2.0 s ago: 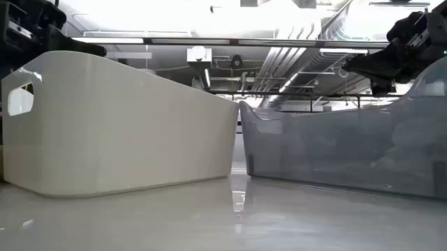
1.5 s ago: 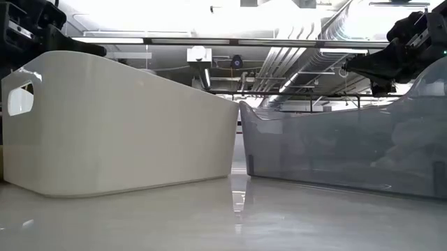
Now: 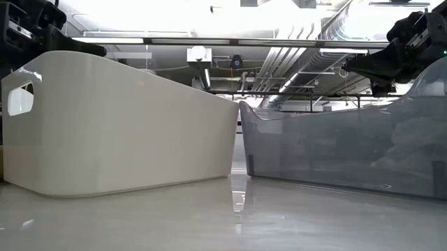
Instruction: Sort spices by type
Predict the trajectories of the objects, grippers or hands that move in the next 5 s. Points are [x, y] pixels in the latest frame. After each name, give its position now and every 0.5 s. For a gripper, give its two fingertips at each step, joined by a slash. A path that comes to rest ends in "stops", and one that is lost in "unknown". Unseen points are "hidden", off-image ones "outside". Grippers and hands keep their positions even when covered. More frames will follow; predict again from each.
robot's left gripper: [105, 52]/[105, 52] [105, 52]/[105, 52] [105, 52]/[105, 52] [105, 52]/[105, 52] [105, 52]/[105, 52] [105, 52]/[105, 52] [105, 30]/[105, 30] [134, 19]/[134, 19] [160, 92]/[160, 92] [162, 106]/[163, 106] [159, 107]/[160, 106]

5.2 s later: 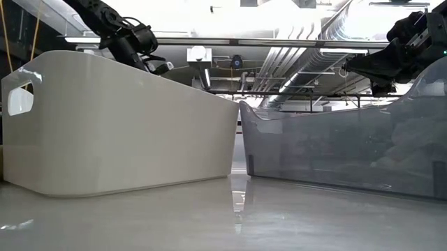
grey-green spice tin: hidden hidden hidden hidden hidden hidden [209, 68] [219, 93] [229, 118] [237, 138] [237, 138]
robot's left gripper: [157, 107]/[163, 104] [154, 110]/[169, 102] [139, 110]/[155, 108] [141, 124]/[158, 123] [138, 138]/[156, 139] [150, 136]/[157, 136] [207, 56]/[210, 53] [230, 89]/[230, 89] [229, 119]/[229, 120] [227, 102]/[229, 102] [212, 49]/[217, 36]

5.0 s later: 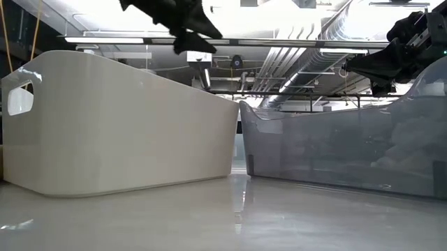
green spice tin: hidden hidden hidden hidden hidden hidden hidden [280, 89] [241, 93] [231, 121] [234, 137]
robot's left gripper: [214, 50]/[219, 38] [195, 51]/[201, 36] [196, 44]/[201, 28] [173, 46]/[176, 31] [168, 51]/[172, 39] [167, 53]/[172, 41] [166, 55]/[172, 44] [165, 57]/[172, 47] [169, 59]/[177, 49] [169, 60]/[176, 50] [170, 57]/[176, 46]
robot's right gripper: [347, 68]/[347, 68] [360, 17]/[360, 18] [316, 47]/[316, 47] [327, 104]/[341, 105] [335, 129]/[361, 129] [338, 143]/[363, 142] [342, 138]/[350, 136] [273, 65]/[278, 70] [232, 88]/[234, 92] [225, 121]/[226, 121] [231, 107]/[233, 109]

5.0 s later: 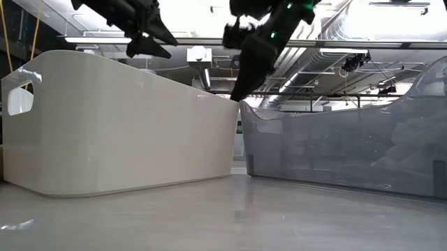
robot's left gripper: [170, 56]/[176, 45] [174, 50]/[177, 37] [174, 49]/[178, 33] [179, 24]/outside [180, 20]/outside [177, 21]/outside [178, 22]/outside [170, 33]/[169, 11] [121, 53]/[113, 29] [122, 43]/[113, 19] [138, 39]/[139, 17]
robot's right gripper: [232, 103]/[234, 105] [286, 42]/[292, 63] outside outside outside outside outside outside [252, 44]/[256, 49] [251, 88]/[251, 92] [253, 129]/[248, 128]

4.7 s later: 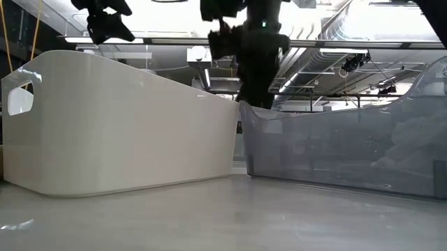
robot's left gripper: [134, 39]/[131, 17] [139, 40]/[140, 19] [132, 48]/[132, 29] [77, 51]/[41, 28] outside outside outside outside outside outside outside
robot's right gripper: [253, 113]/[251, 114] [244, 129]/[238, 126] [250, 96]/[246, 97] [249, 21]/[255, 36] [253, 8]/[264, 24] [268, 8]/[274, 23] stops

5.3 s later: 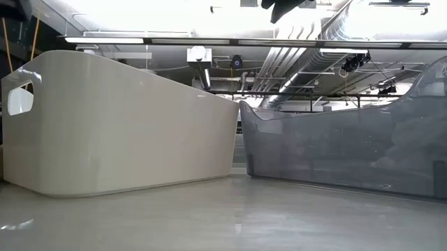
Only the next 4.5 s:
dark green spice tin with white label: hidden hidden hidden hidden [124, 16] [243, 39] [241, 88] [231, 109] [234, 126] [236, 139]
robot's left gripper: outside outside outside outside outside [240, 56]/[240, 54] [227, 87]/[227, 85] [220, 100]/[219, 99] [214, 105]/[211, 105] [218, 104]/[214, 103]
robot's right gripper: [265, 11]/[273, 24] [264, 10]/[272, 23] [264, 10]/[272, 23] [268, 11]/[274, 23] outside outside stops

